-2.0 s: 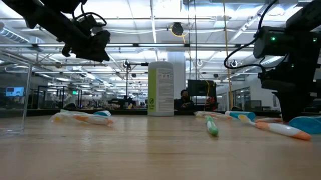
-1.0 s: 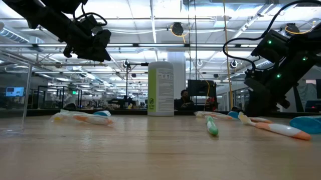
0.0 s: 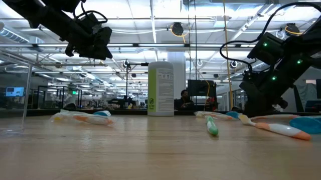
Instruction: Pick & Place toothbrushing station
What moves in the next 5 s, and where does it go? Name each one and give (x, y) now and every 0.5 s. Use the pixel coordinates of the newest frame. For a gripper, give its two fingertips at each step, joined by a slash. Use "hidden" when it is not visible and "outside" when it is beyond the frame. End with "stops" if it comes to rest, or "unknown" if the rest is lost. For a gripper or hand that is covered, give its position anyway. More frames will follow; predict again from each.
orange and white toothbrush: (269, 118) (275, 117) (245, 101) (182, 117) (182, 117) (183, 117) (179, 99) (177, 27) (184, 13) stops
blue toothpaste tube: (234, 116) (232, 116) (219, 116) stops
plastic-wrapped toothbrush: (214, 116) (214, 116) (197, 116) (195, 115) stops
robot's left gripper: (107, 58)/(113, 56) (107, 57)/(113, 56) (108, 56)/(115, 54) (129, 50)/(134, 47) (128, 52)/(133, 48) (128, 52)/(133, 48) (129, 52)/(133, 48) (141, 31)/(143, 25) (171, 5)/outside outside outside
robot's right gripper: (252, 120)/(254, 120) (246, 115)/(247, 115) (222, 77)/(222, 77) (213, 67)/(213, 68) (191, 99)/(191, 97) (196, 118)/(196, 117) (189, 100)/(189, 100) (185, 24)/(185, 25) (187, 24)/(187, 24) stops

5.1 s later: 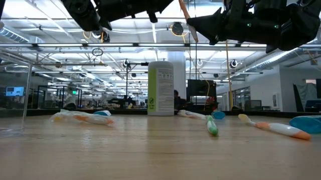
orange and white toothbrush: (185, 12) (173, 9) (145, 2) (99, 4) (52, 7) (6, 9) (4, 15) (5, 24) (10, 39) (17, 47) (15, 39)
robot's left gripper: outside outside outside outside outside outside outside (38, 5)/outside (42, 7)/(38, 0) (51, 15)/outside (49, 9)/outside
robot's right gripper: (187, 22)/(187, 23) (187, 22)/(187, 24) (191, 32)/(191, 34) (192, 31)/(191, 33) (192, 24)/(191, 25) stops

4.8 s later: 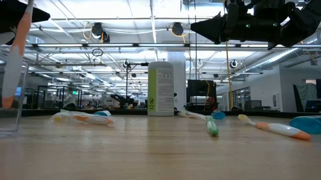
orange and white toothbrush: (19, 46) (11, 29) (3, 12) (15, 53) stops
robot's left gripper: (49, 16)/outside (49, 8)/outside outside outside outside outside outside outside (101, 17)/(105, 8) (113, 36)/(117, 27) (113, 40)/(117, 30)
robot's right gripper: (191, 26)/(191, 27) (191, 26)/(191, 27) (191, 26)/(191, 27) (191, 26)/(191, 27) (187, 6)/(186, 8) (145, 5)/(144, 9) outside (161, 40)/(161, 41) (222, 88)/(222, 89) (253, 105)/(254, 112) (243, 126)/(247, 126)

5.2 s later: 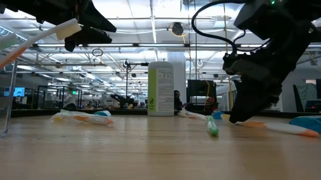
orange and white toothbrush: (271, 127) (269, 125) (269, 123) (226, 65) (207, 28) (208, 17) (214, 10) (215, 7) (224, 3) (233, 1) (237, 1)
blue toothpaste tube: (307, 125) (308, 124) (316, 122) stops
robot's left gripper: (113, 40)/(117, 30) (113, 40)/(117, 30) (112, 42)/(116, 32) (112, 42)/(116, 32) (135, 8)/outside (180, 13)/outside (194, 6)/outside (194, 6)/outside (195, 5)/outside outside outside
robot's right gripper: (240, 129)/(244, 128) (242, 140)/(244, 137) (226, 126)/(226, 126) (185, 51)/(186, 52) (177, 3)/(177, 5) outside outside outside outside outside outside

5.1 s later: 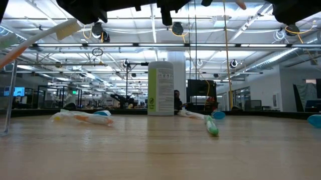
orange and white toothbrush: (238, 1) (238, 2) (199, 16) (188, 24) (188, 27) (191, 21) (193, 14) (191, 17) (191, 15) (189, 4) (189, 3)
robot's left gripper: outside outside (195, 7)/(196, 6) (188, 17)/(188, 16) (187, 19)/(187, 17) (190, 12)/(190, 10) (192, 2)/(193, 1) outside outside outside outside
robot's right gripper: outside outside outside outside/(177, 1) (191, 28)/(188, 38) (188, 41)/(185, 49) (185, 39)/(185, 40) (186, 42)/(185, 43) (184, 38)/(184, 39) (179, 18)/(179, 18) (179, 17)/(179, 18)

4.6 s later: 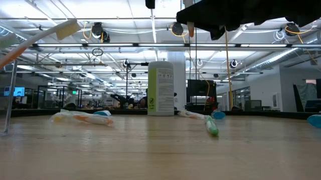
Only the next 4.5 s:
orange and white toothbrush: (15, 53) (15, 53) (15, 53) (15, 53) (15, 53) (15, 53) (15, 51) (14, 47) (14, 46) (14, 44)
orange and white toothbrush: (189, 4) (189, 3) hidden (1, 4) (2, 6) (5, 21) (9, 41) (12, 51) (17, 51) (17, 51)
robot's left gripper: outside outside outside outside outside (39, 5)/(38, 4) (45, 23)/(44, 22) (57, 35)/(47, 17) outside outside
robot's right gripper: (179, 18)/(179, 18) (179, 17)/(179, 18) (183, 28)/(182, 35) (183, 28)/(182, 35) (183, 29)/(182, 35) (183, 29)/(182, 36) (182, 30)/(182, 36) (183, 31)/(182, 37) (183, 32)/(182, 38) (184, 34)/(183, 40)

